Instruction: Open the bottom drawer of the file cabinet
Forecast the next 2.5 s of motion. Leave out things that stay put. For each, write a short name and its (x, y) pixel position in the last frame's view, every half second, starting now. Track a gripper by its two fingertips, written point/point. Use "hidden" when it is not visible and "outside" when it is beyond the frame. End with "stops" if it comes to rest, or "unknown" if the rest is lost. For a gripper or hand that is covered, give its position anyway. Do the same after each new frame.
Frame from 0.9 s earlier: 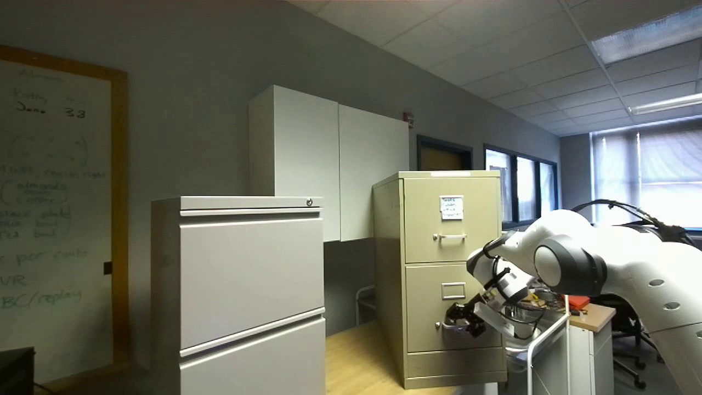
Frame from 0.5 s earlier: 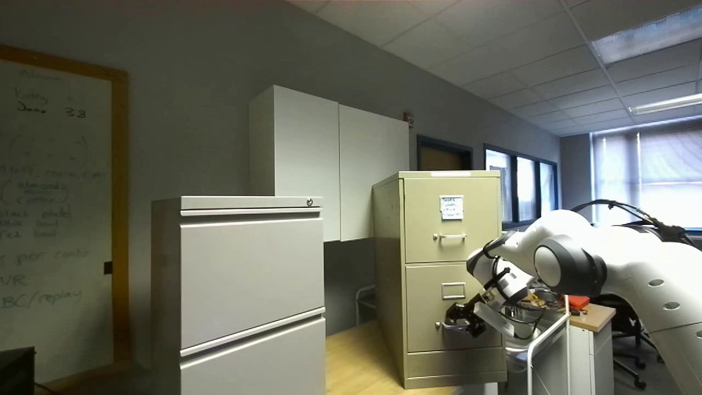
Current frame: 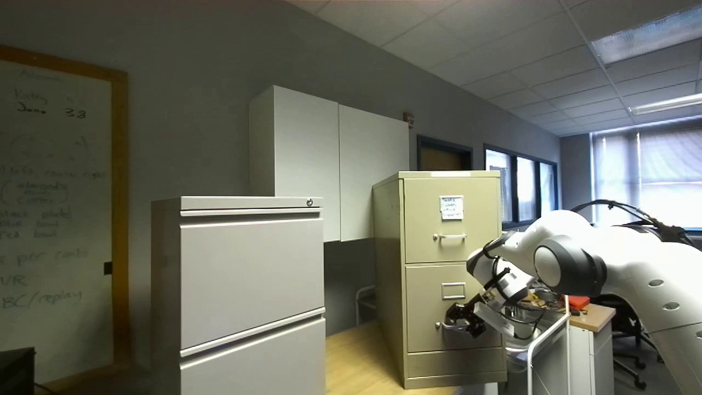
beige file cabinet drawer: (451, 307) (454, 311) (461, 319) (470, 328) (482, 336) (489, 342)
gripper: (454, 332)/(452, 330) (458, 337)/(456, 336) (466, 348)/(463, 347) (476, 361)/(474, 359) (491, 378)/(489, 375) outside

